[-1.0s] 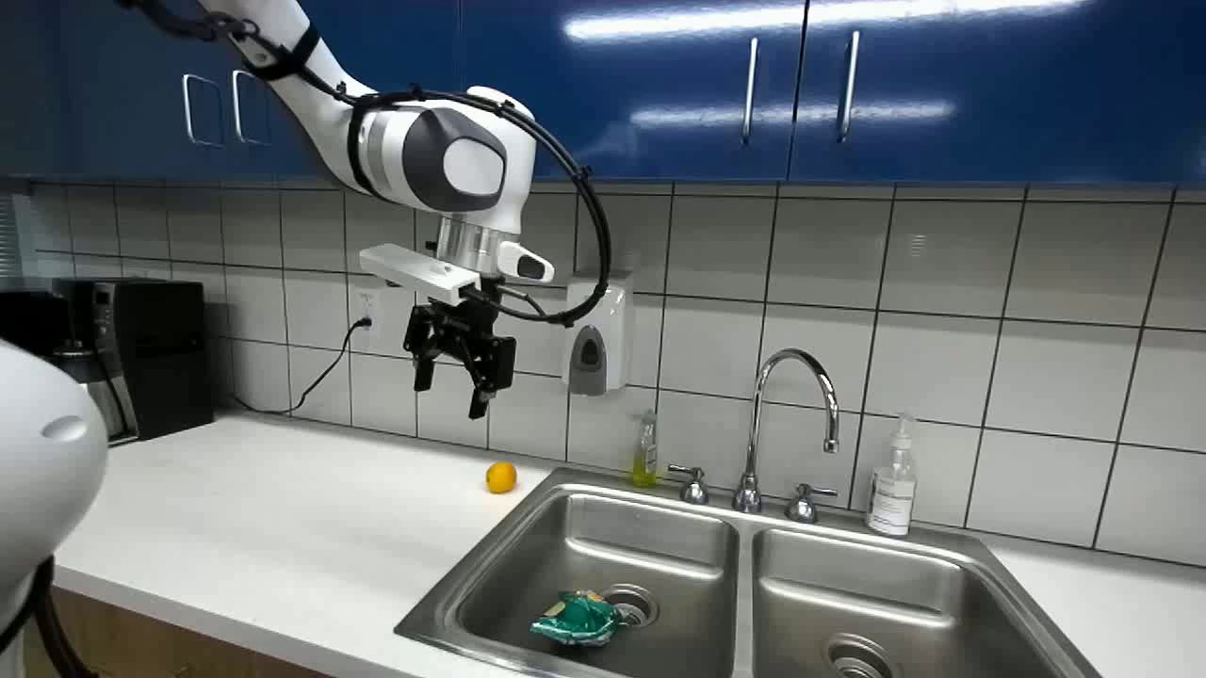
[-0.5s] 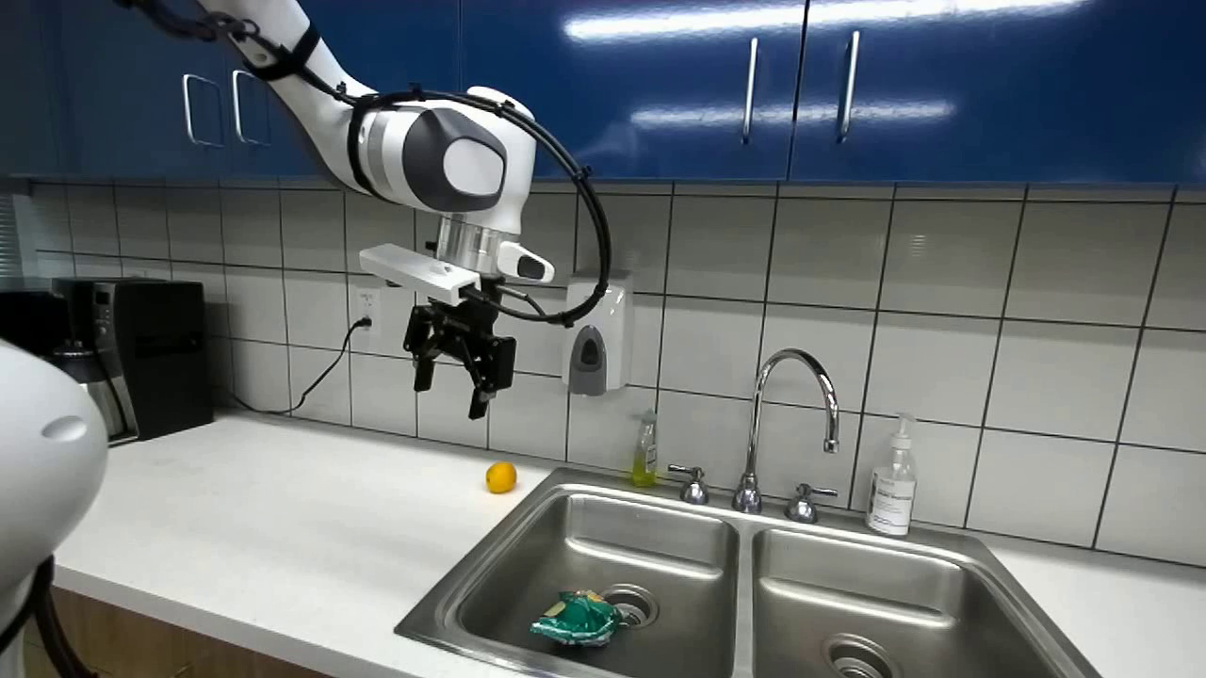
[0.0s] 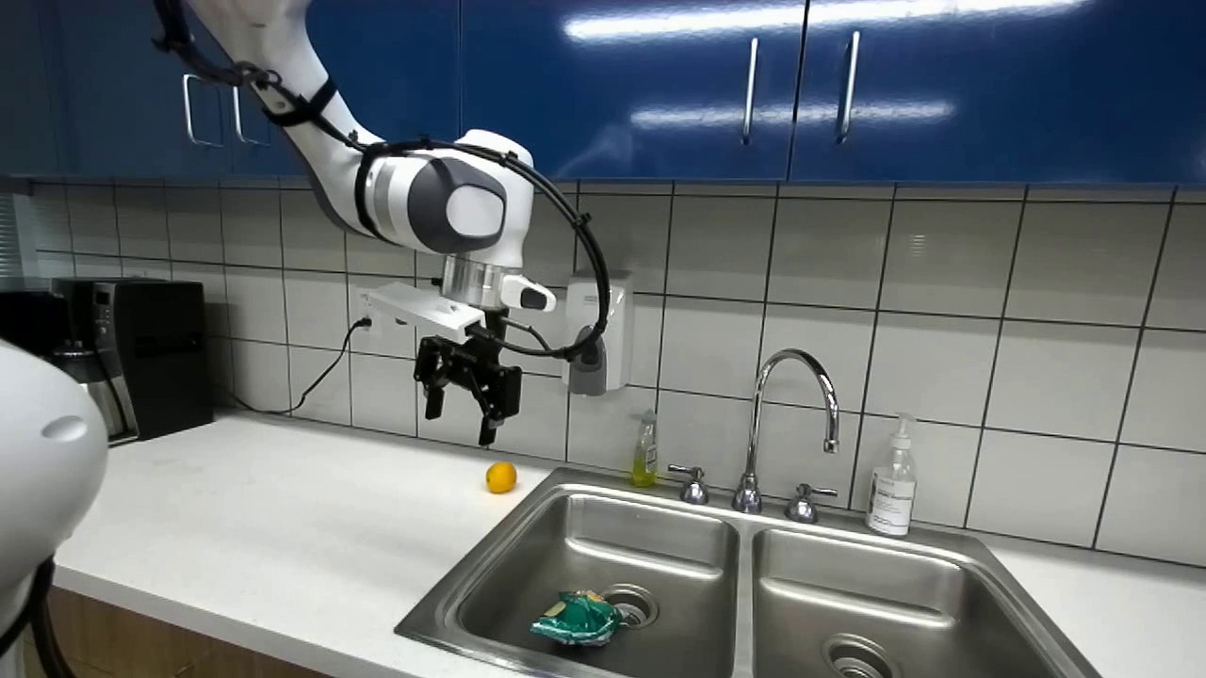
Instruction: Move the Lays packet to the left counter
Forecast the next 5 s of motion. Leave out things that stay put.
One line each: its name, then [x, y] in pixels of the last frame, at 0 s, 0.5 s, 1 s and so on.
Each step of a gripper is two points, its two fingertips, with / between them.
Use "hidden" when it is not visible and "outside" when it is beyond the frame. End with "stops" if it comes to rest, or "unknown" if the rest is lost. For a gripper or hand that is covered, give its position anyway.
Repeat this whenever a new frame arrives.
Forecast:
gripper: [488, 443]/[435, 421] [504, 510]/[453, 487] [531, 553]/[483, 528] [568, 572]/[524, 548] [590, 585]/[550, 561] [600, 602]/[562, 578] [601, 620]/[562, 595] [600, 625]/[563, 600] [588, 624]/[570, 612] [580, 610]/[578, 608] [578, 608]/[577, 608]

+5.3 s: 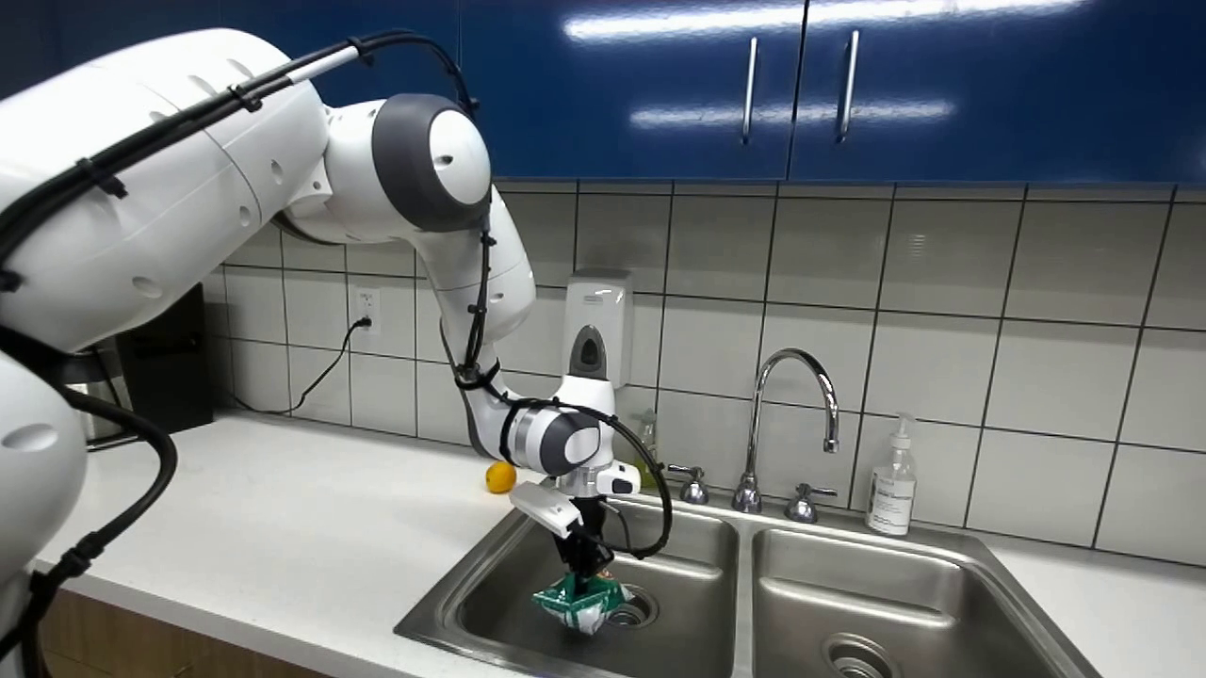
green Lays chip packet: [582, 603] [591, 578] [600, 553] [568, 539] [493, 527] [414, 520] [358, 528] [337, 545] [340, 552] [351, 550] [354, 548]
gripper: [581, 595]/[580, 594] [590, 561]/[589, 561] [599, 543]/[599, 543] [577, 532]/[577, 531] [494, 517]/[493, 517] [412, 509]/[412, 509] [355, 517]/[354, 517] [335, 538]/[334, 538] [338, 547]/[336, 546] [362, 542]/[329, 534] [391, 509]/[340, 495]

